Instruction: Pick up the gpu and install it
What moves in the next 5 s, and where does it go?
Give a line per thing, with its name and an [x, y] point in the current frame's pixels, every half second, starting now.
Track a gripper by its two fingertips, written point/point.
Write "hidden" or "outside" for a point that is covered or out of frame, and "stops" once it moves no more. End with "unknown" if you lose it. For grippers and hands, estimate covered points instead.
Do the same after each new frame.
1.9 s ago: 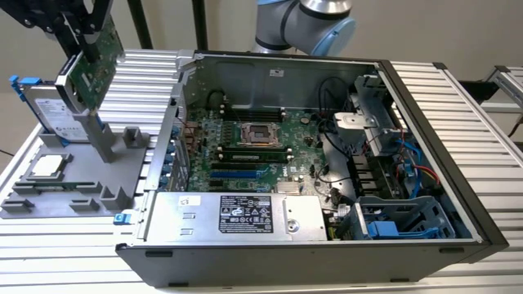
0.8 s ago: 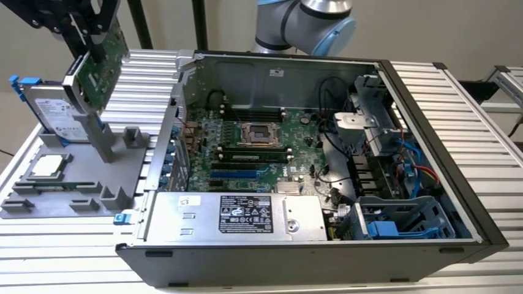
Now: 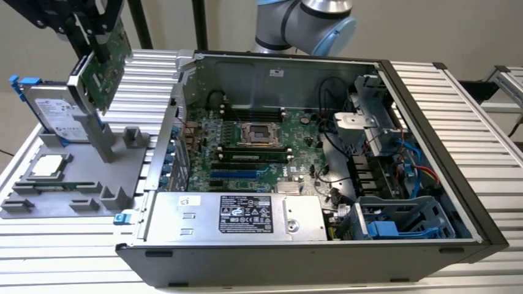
green graphics card: [101, 69] [103, 70] [105, 70] [108, 70] [110, 71] [112, 71] [114, 71] [115, 72] stops
gripper: [100, 59]/[100, 59] [103, 59]/[103, 59] [105, 60]/[105, 60] [108, 60]/[108, 60] [110, 60]/[110, 60] [113, 60]/[113, 60] [115, 60]/[115, 60] [117, 60]/[117, 60] stops

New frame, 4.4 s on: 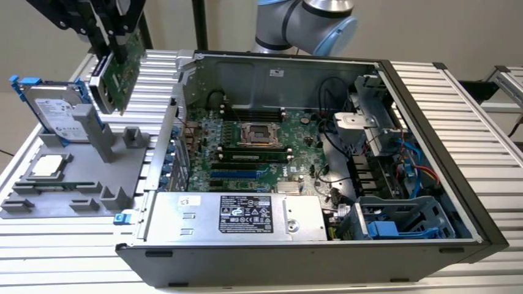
green graphics card: [119, 72] [119, 72] [120, 72] [121, 73] [122, 73] [123, 73] [123, 73] [125, 73] [127, 73] stops
gripper: [119, 60]/[119, 60] [120, 60]/[120, 60] [121, 60]/[121, 60] [122, 60]/[122, 60] [123, 60]/[123, 60] [123, 60]/[123, 60] [124, 60]/[124, 60] [125, 60]/[125, 60] [127, 60]/[127, 60] [128, 60]/[128, 60] [131, 60]/[131, 60]

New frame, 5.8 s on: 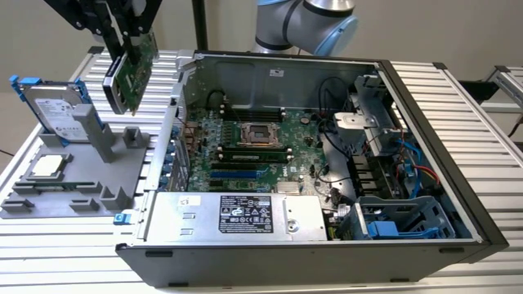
green graphics card: [131, 73] [132, 73] [133, 73] [135, 73] [137, 74] [138, 74] [140, 74] [142, 74] [143, 74] stops
gripper: [133, 61]/[133, 61] [133, 61]/[133, 61] [135, 61]/[135, 61] [136, 61]/[136, 61] [138, 61]/[138, 61] [140, 61]/[140, 61] [141, 61]/[141, 61] [143, 61]/[143, 61] [146, 61]/[146, 61] [148, 61]/[148, 61] [150, 61]/[150, 61]

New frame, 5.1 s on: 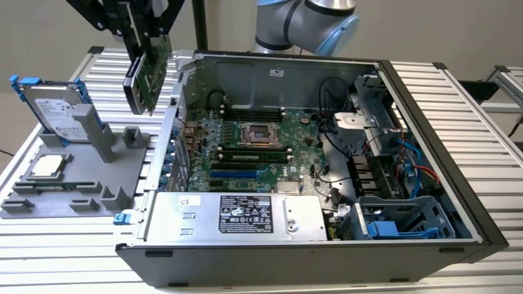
green graphics card: [148, 75] [150, 75] [151, 76] [153, 76] [155, 76] [156, 76] [158, 76] [160, 76] [162, 76] stops
gripper: [150, 61]/[150, 61] [152, 61]/[152, 61] [154, 61]/[154, 61] [155, 61]/[155, 61] [157, 61]/[157, 61] [159, 61]/[159, 61] [160, 62]/[160, 62] [162, 62]/[162, 62] [164, 62]/[164, 62] stops

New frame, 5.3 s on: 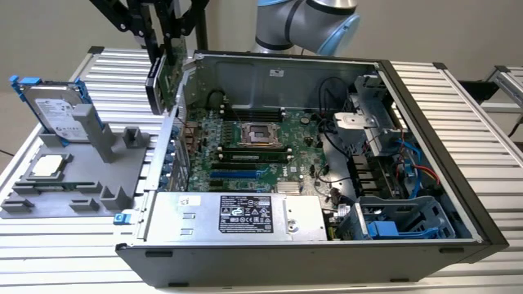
green graphics card: [167, 77] [168, 77] [170, 77] [171, 77] [173, 77] [175, 77] [176, 78] [178, 78] [179, 78] stops
gripper: [169, 62]/[169, 62] [171, 62]/[171, 62] [173, 62]/[173, 62] [174, 62]/[174, 62] [176, 62]/[176, 62] [177, 62]/[177, 62] [179, 62]/[179, 62] [181, 62]/[181, 62] [183, 62]/[183, 62] stops

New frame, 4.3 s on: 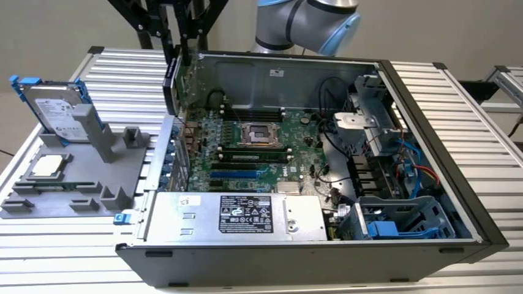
green graphics card: [180, 78] [181, 78] [183, 78] [185, 78] [186, 78] [188, 78] [190, 79] [193, 79] [195, 79] [198, 80] [201, 80]
gripper: [184, 62]/[184, 62] [186, 62]/[186, 62] [187, 62]/[187, 62] [189, 62]/[189, 62] [191, 63]/[191, 63] [192, 63]/[192, 63] [194, 63]/[194, 63] [196, 63]/[196, 63] [199, 63]/[199, 63] [202, 63]/[202, 63] [206, 63]/[206, 63]

